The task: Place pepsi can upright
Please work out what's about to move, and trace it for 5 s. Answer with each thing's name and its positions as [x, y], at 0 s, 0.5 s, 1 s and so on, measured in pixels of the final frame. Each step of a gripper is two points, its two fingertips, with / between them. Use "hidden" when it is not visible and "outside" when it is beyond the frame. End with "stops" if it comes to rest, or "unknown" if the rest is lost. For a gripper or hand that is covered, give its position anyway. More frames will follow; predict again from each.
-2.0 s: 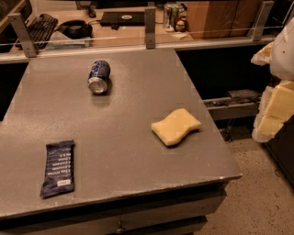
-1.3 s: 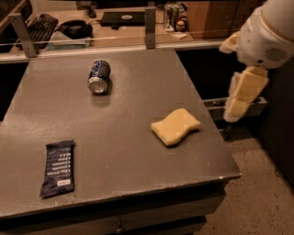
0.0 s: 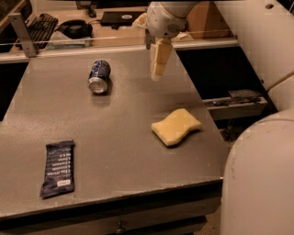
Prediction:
blue pepsi can: [99, 77] [99, 77] [99, 77] [99, 77] [99, 77] [99, 77] [99, 77] [100, 70] [101, 63] [100, 56] [96, 47]
robot gripper: [133, 25]/[156, 79] [119, 28]/[150, 75] [105, 30]/[145, 71] [90, 41]/[136, 73] [80, 54]/[130, 78] [80, 58]/[127, 78] [77, 64]/[114, 81] [82, 58]/[114, 73] [88, 53]/[114, 66] [89, 47]/[113, 58] [84, 38]/[108, 49]

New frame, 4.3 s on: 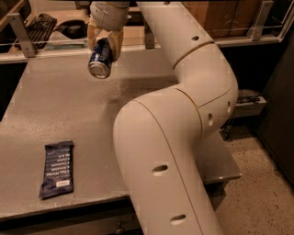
blue pepsi can: [102, 58] [97, 50] [93, 42] [92, 38] [100, 43] [107, 48] [104, 47] [101, 49] [104, 56] [109, 64] [111, 69]
robot gripper: [91, 50]/[114, 61] [86, 41]/[110, 52] [80, 32]/[105, 43] [78, 28]/[103, 38] [85, 34]/[109, 40] [91, 39]/[115, 41] [87, 40]/[111, 39] [84, 44]/[104, 38] [89, 53]/[105, 43] [97, 62]/[109, 50] [100, 66]/[110, 54]

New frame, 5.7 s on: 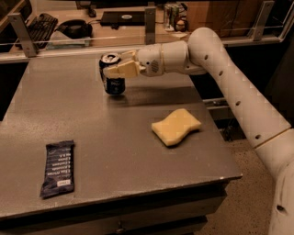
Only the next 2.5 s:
robot gripper: [105, 73]/[113, 59] [108, 74]/[118, 54] [111, 76]/[124, 48] [118, 75]/[133, 42] [133, 71]/[150, 33] [143, 67]/[161, 27]

